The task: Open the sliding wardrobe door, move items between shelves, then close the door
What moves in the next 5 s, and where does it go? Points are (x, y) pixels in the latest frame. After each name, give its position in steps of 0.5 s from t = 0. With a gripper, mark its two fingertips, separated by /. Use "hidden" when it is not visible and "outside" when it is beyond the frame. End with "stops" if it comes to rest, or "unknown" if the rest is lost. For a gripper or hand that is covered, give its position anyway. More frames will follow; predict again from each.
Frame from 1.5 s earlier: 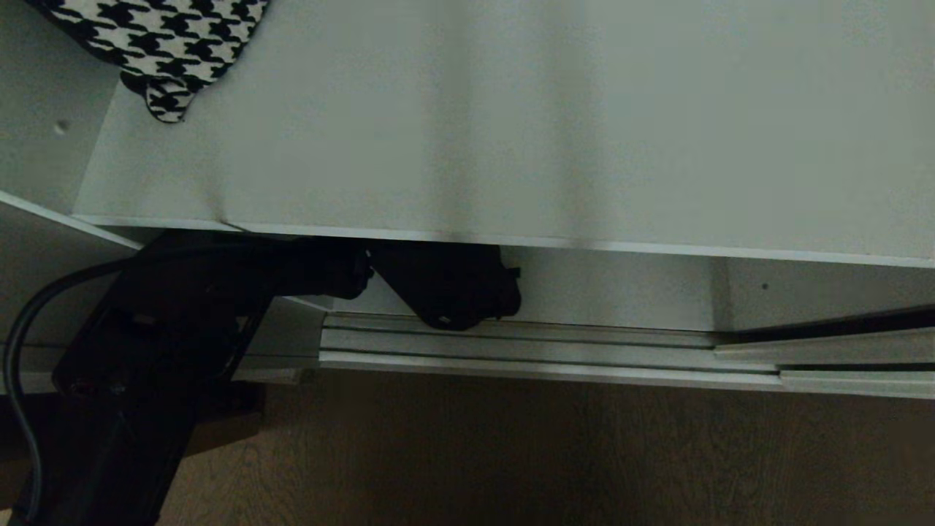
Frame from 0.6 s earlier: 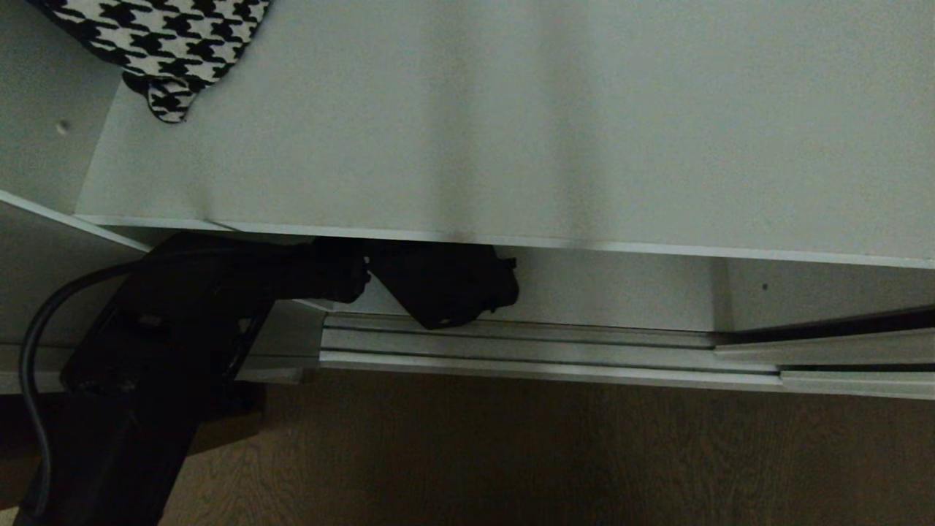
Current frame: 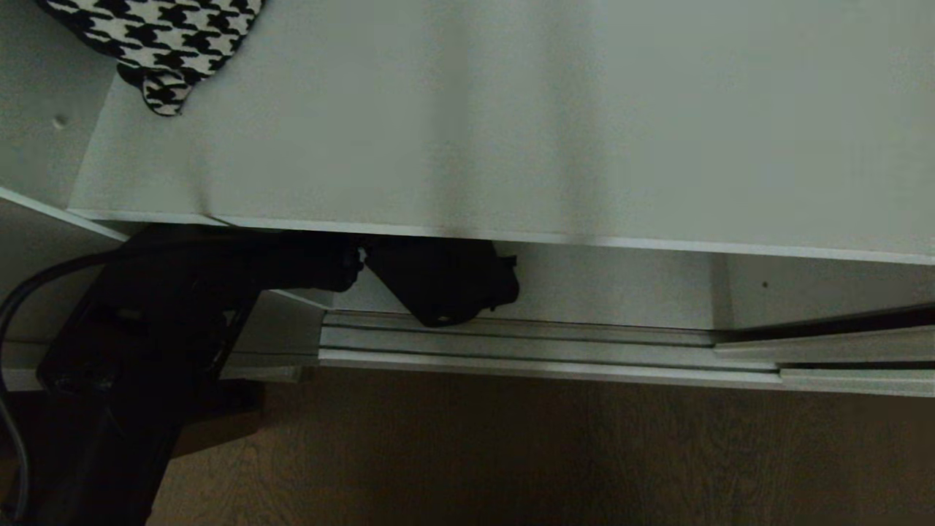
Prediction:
black backpack: (435, 259) (436, 256) (437, 253) (438, 252) (441, 252) (444, 251) (444, 252) (441, 252) (440, 250) (455, 248) (467, 250)
left gripper: (375, 181)/(409, 180) (373, 177)/(410, 175) (371, 173)/(411, 170) (372, 172)/(415, 169) (391, 177)/(429, 174) (402, 182)/(438, 179) (400, 182)/(437, 179) (393, 178)/(429, 175) (398, 181)/(432, 179) (421, 193)/(449, 195) (437, 207)/(463, 210)

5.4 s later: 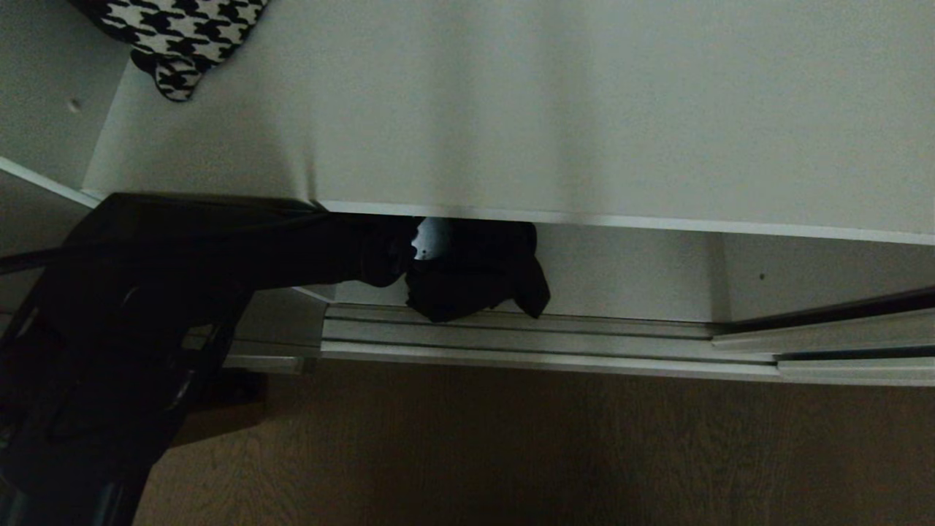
black backpack: (467, 253) (462, 272) (459, 287) (460, 295) (458, 307) (456, 315) (455, 307) (453, 292) (451, 283) stops
left gripper: (441, 215)/(467, 219) (442, 239)/(464, 239) (443, 259)/(462, 255) (443, 269)/(460, 264) (441, 284)/(456, 280) (438, 293)/(452, 289) (437, 291)/(451, 287) (437, 285)/(450, 281) (437, 279)/(450, 274) (437, 279)/(450, 275) (440, 306)/(453, 303)

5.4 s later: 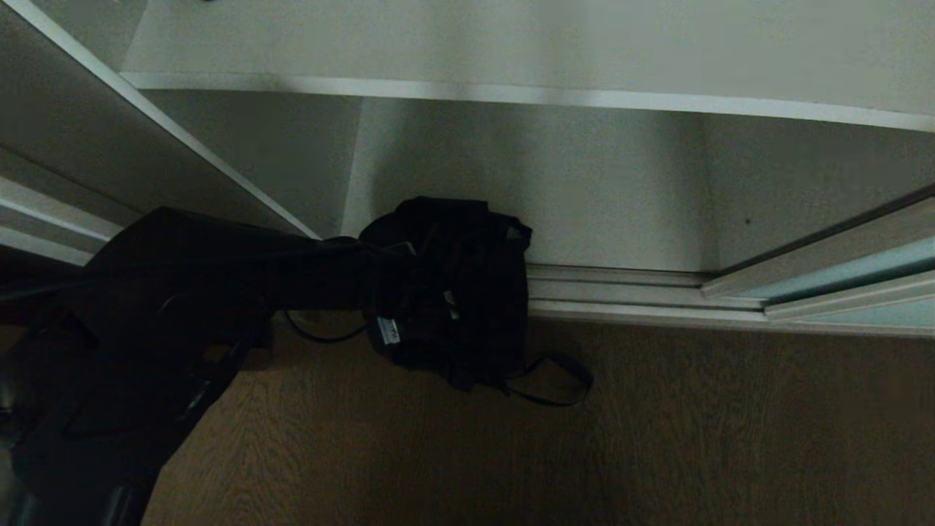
black backpack: (446, 291) (449, 288) (460, 285) (480, 281) (500, 278) (509, 267) (491, 234) (457, 184) (446, 176) (436, 171) (429, 166)
left gripper: (443, 317)/(456, 314) (444, 306)/(457, 303) (456, 292)/(469, 288) (481, 278)/(494, 274) (507, 264)/(519, 260) (517, 233)/(530, 229) (492, 182)/(504, 178) (446, 124)/(456, 121) (432, 132)/(442, 130) (421, 145)/(431, 144) (412, 155)/(421, 155)

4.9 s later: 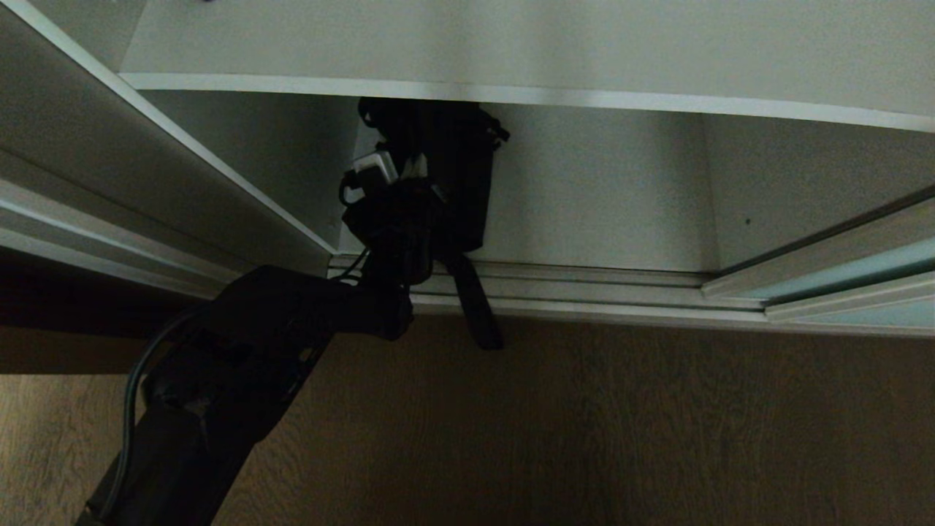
black backpack: (430, 167) (428, 165) (419, 165) (412, 163) (405, 161) (402, 180) (399, 198) (396, 210) (392, 194) stops
left gripper: (413, 155)/(422, 155) (408, 155)/(417, 155) (392, 133)/(400, 131) (381, 116)/(391, 114) (371, 102)/(381, 101) (373, 123)/(383, 122) (375, 144)/(386, 143) (376, 158)/(387, 156) (374, 142)/(384, 140) (375, 144)/(387, 144) (375, 147)/(391, 147)

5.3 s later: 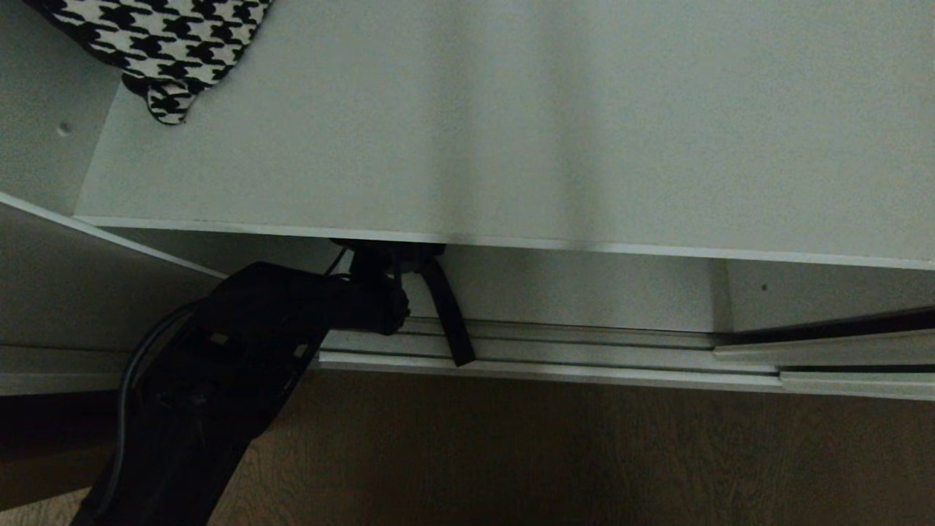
left gripper: (375, 149)/(393, 149) (361, 152)/(411, 152) (348, 154)/(426, 153) (346, 152)/(428, 150) (346, 149)/(428, 148) (346, 150)/(428, 148) (346, 147)/(428, 145) (344, 145)/(425, 142) (340, 143)/(422, 140) (338, 141)/(420, 137) (342, 134)/(425, 129)

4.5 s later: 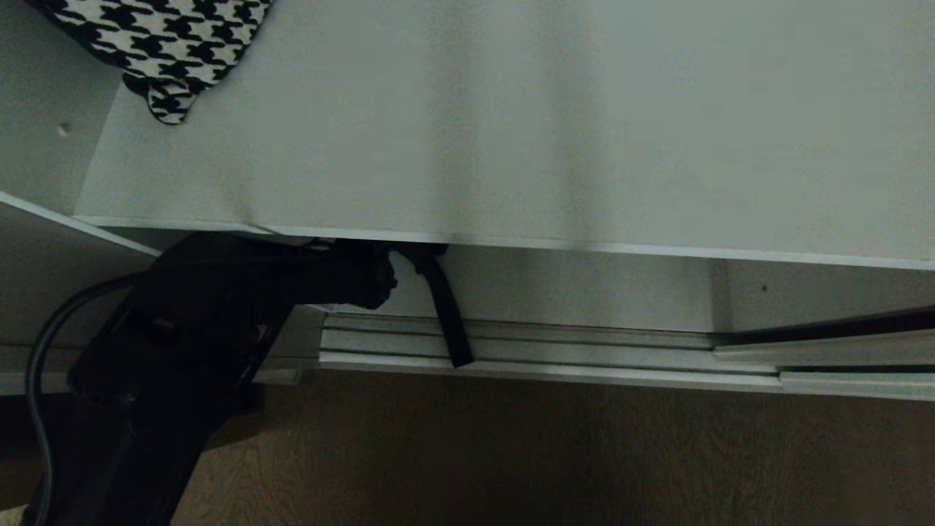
black backpack: (393, 191) (394, 179) (394, 167) (396, 125) (397, 98) stops
left gripper: (337, 142)/(419, 137) (342, 134)/(424, 129) (346, 127)/(430, 121) (348, 120)/(432, 114) (349, 116)/(435, 109) (346, 127)/(433, 120) (321, 151)/(412, 144) (220, 193)/(330, 196) (96, 254)/(218, 267) (0, 400)/(52, 395) (0, 481)/(48, 472)

